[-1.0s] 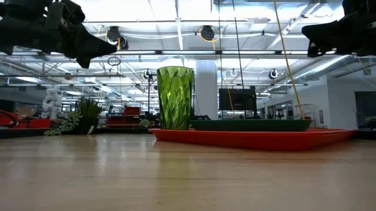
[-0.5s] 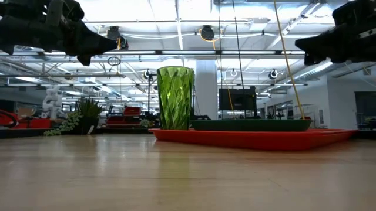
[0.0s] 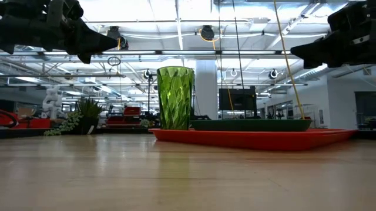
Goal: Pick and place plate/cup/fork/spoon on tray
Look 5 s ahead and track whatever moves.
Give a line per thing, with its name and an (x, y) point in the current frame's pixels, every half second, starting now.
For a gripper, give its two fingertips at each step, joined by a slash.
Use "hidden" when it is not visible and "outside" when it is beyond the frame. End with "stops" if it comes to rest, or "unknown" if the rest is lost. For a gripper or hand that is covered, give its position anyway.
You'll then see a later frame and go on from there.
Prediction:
robot's left gripper: (118, 43)/(117, 42) (116, 56)/(115, 55) (111, 62)/(110, 61) (107, 67)/(106, 66) (101, 51)/(100, 51) (89, 29)/(88, 29) (88, 41)/(87, 41) (87, 46)/(86, 45) stops

